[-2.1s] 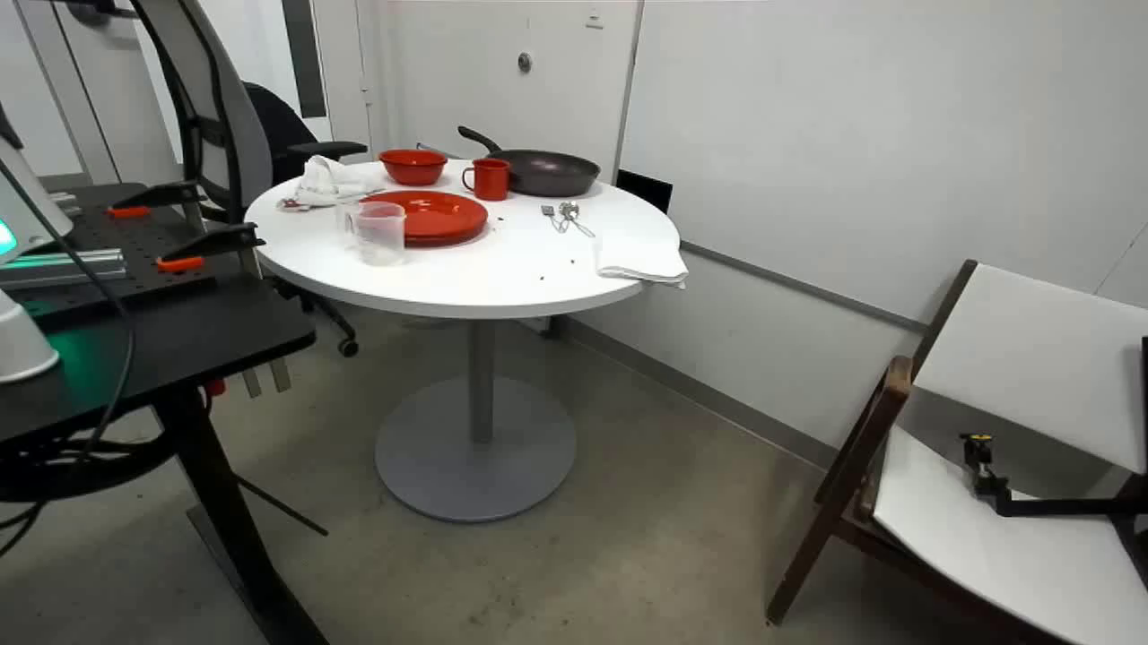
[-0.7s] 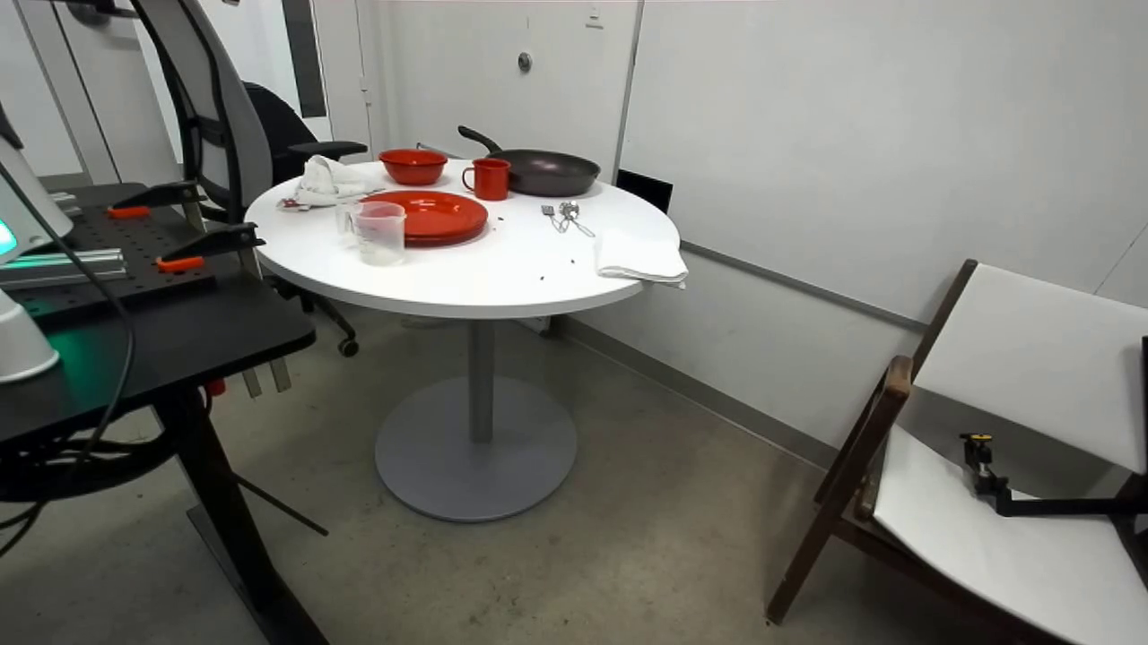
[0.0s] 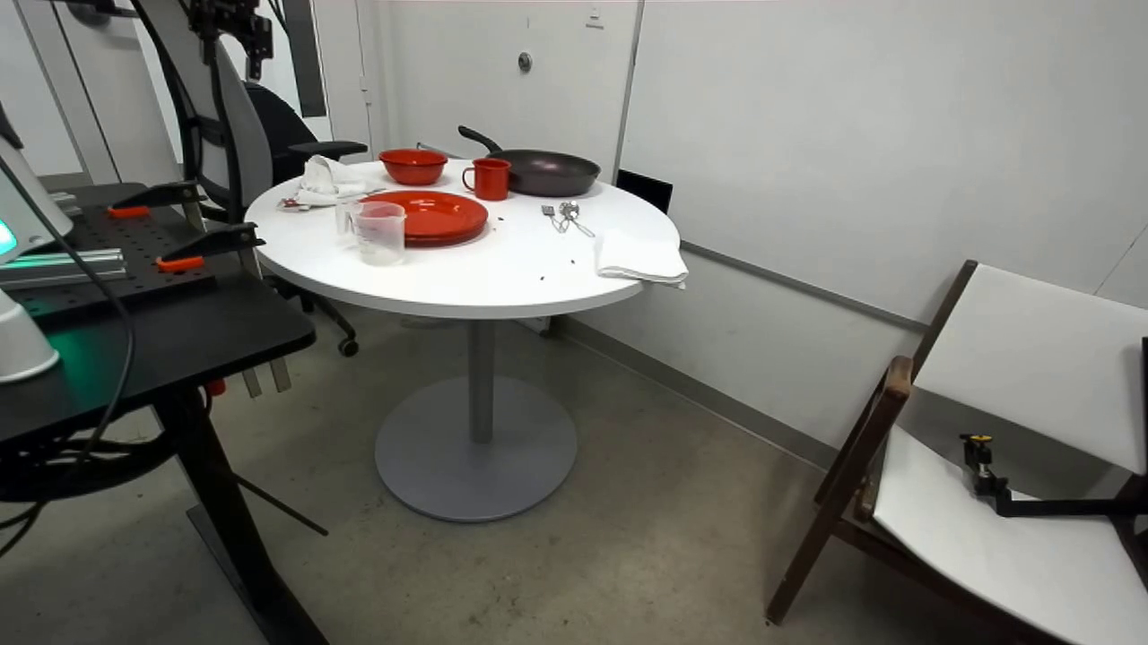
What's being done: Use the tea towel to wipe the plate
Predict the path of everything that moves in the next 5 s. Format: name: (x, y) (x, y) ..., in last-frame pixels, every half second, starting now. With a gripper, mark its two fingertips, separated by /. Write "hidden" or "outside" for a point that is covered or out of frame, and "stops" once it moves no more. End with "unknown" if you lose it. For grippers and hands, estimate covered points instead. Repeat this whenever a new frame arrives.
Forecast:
gripper: (253, 83)/(213, 69) (311, 117)/(278, 103) (350, 151)/(320, 137) (352, 172)/(324, 158) (333, 181)/(305, 166) (311, 192)/(282, 176) (314, 185)/(284, 170) (331, 181)/(301, 167) (327, 193)/(298, 179) (319, 199)/(302, 191) (308, 193)/(304, 192)

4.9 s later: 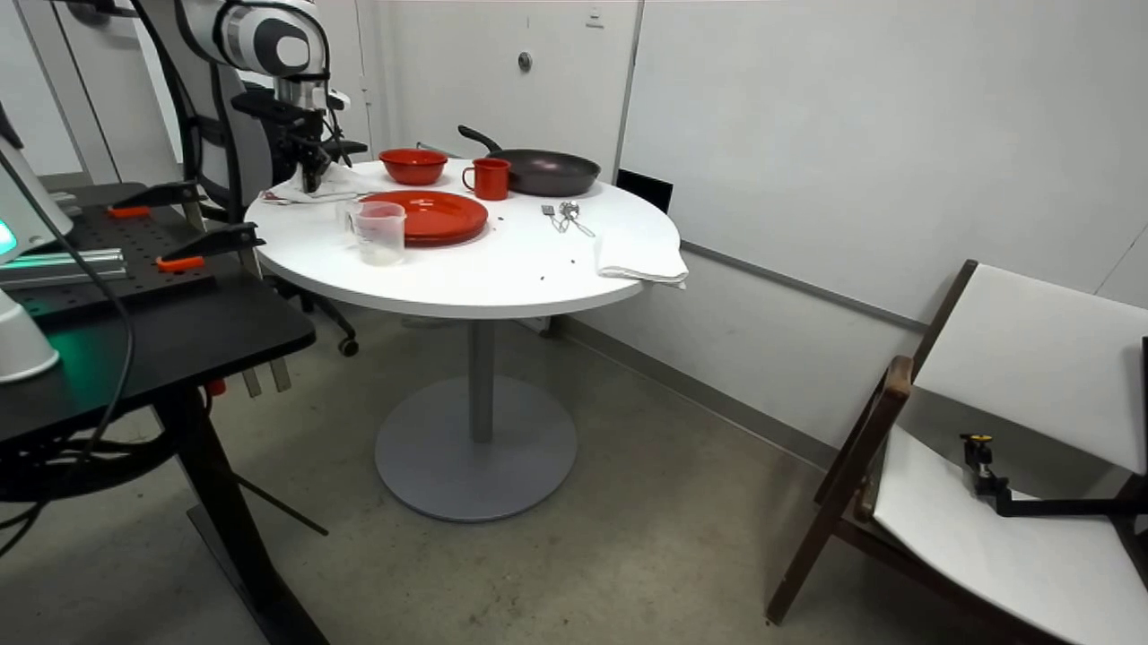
white tea towel with red stripes: (319, 183) (308, 180) (334, 159) (381, 106) (393, 84) (398, 94) (421, 115) (430, 151) (415, 184) (405, 196) (401, 197)
gripper: (310, 194)/(305, 192) (295, 188)/(291, 187) (323, 157)/(319, 156) (366, 99)/(363, 98) (376, 78)/(372, 77) (377, 84)/(374, 83) (408, 108)/(405, 107) (419, 146)/(417, 145) (398, 190)/(396, 188) (383, 206)/(382, 205) (385, 205)/(383, 204)

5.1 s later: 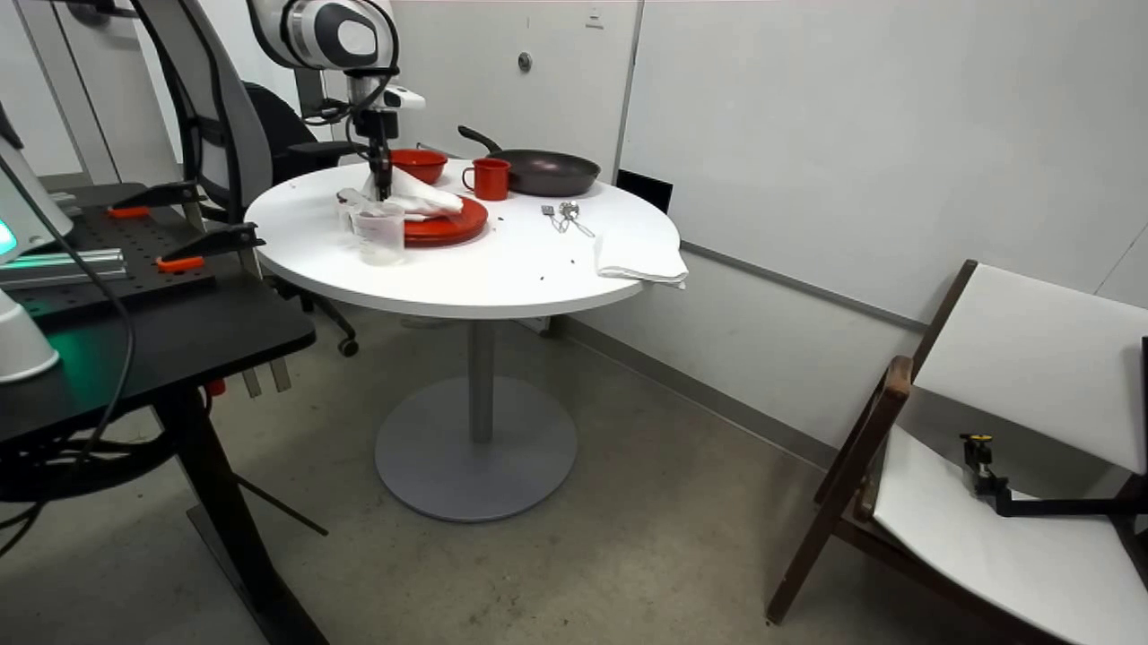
white tea towel with red stripes: (400, 197) (402, 197) (405, 195) (405, 195) (406, 196) (412, 200) (420, 206) (426, 209) (432, 208) (441, 201) (451, 201)
gripper: (385, 205)/(384, 204) (388, 205)/(387, 203) (392, 203)/(391, 202) (392, 203)/(391, 202) (392, 203)/(391, 202) (399, 206)/(399, 205) (409, 215)/(409, 214) (414, 221)/(414, 220) (419, 219)/(419, 218) (423, 210)/(423, 208) (430, 205)/(429, 203)

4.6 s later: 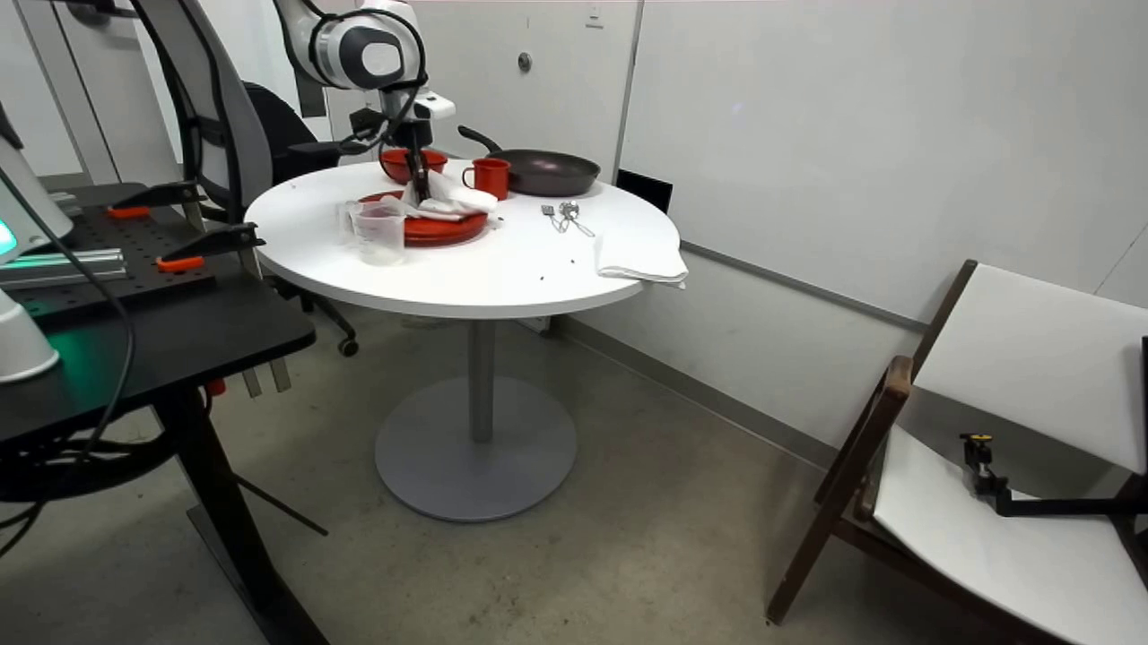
white tea towel with red stripes: (443, 199) (453, 201) (464, 203) (470, 204) (461, 202) (449, 201) (448, 204) (447, 207) (447, 210) stops
gripper: (424, 208)/(424, 206) (431, 205)/(430, 203) (448, 211)/(447, 210) (456, 216)/(455, 215) (448, 214)/(447, 213) (435, 211)/(434, 210) (433, 204)/(432, 203) (433, 209)/(433, 207) (431, 216)/(431, 215) (432, 226)/(433, 224) (433, 228)/(433, 227)

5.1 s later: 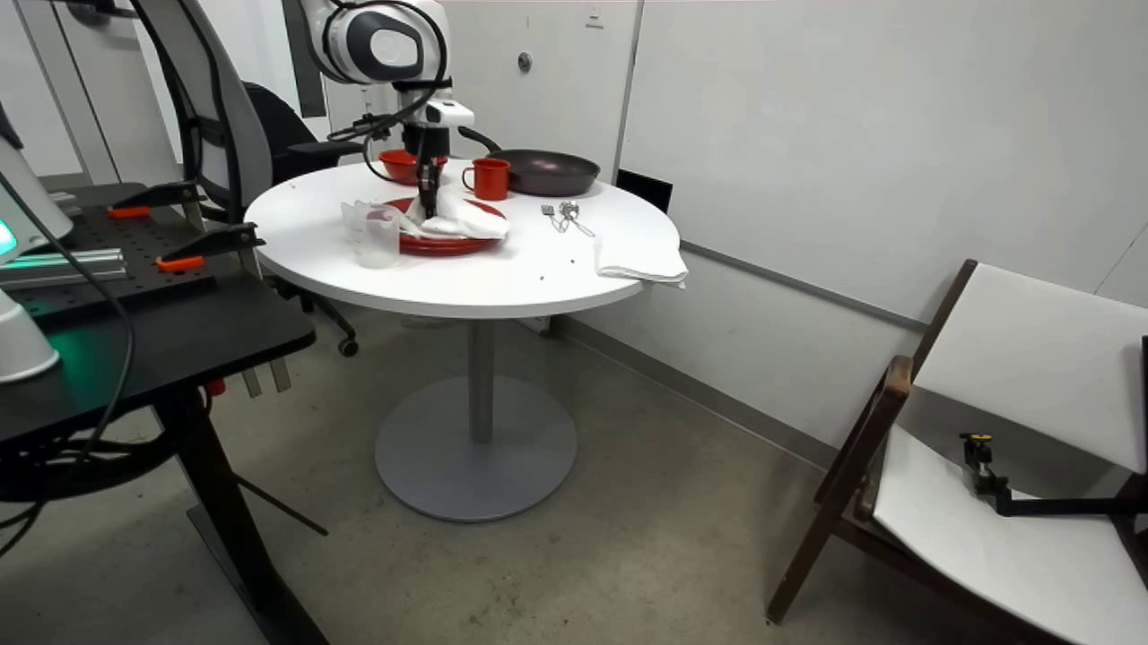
white tea towel with red stripes: (448, 217) (439, 205) (434, 199) (448, 205) (460, 210) (458, 213) (455, 216) (448, 212) (439, 205) (439, 202) (452, 206)
gripper: (432, 227)/(433, 225) (422, 210)/(422, 209) (419, 206)/(418, 205) (436, 212)/(436, 211) (450, 220)/(450, 219) (450, 232)/(451, 230) (443, 229)/(444, 228) (429, 222)/(429, 220) (418, 214)/(418, 213) (422, 211)/(422, 209) (440, 214)/(440, 213)

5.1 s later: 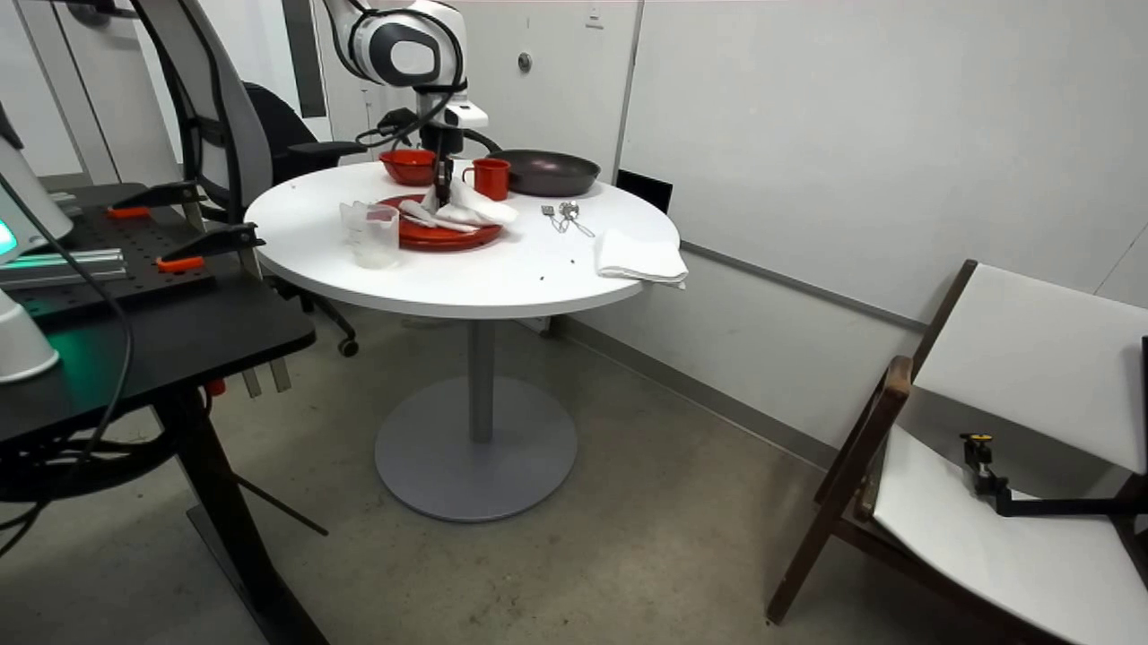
white tea towel with red stripes: (457, 208) (464, 210) (456, 215) (442, 213) (431, 204) (433, 199) (438, 200) stops
gripper: (445, 216)/(445, 214) (451, 222)/(451, 220) (440, 228)/(441, 226) (427, 227)/(428, 225) (415, 212)/(415, 210) (424, 206)/(425, 203) (444, 204)/(444, 202) (443, 209)/(443, 207) (426, 212)/(426, 211) (416, 216)/(416, 214) (421, 221)/(422, 220)

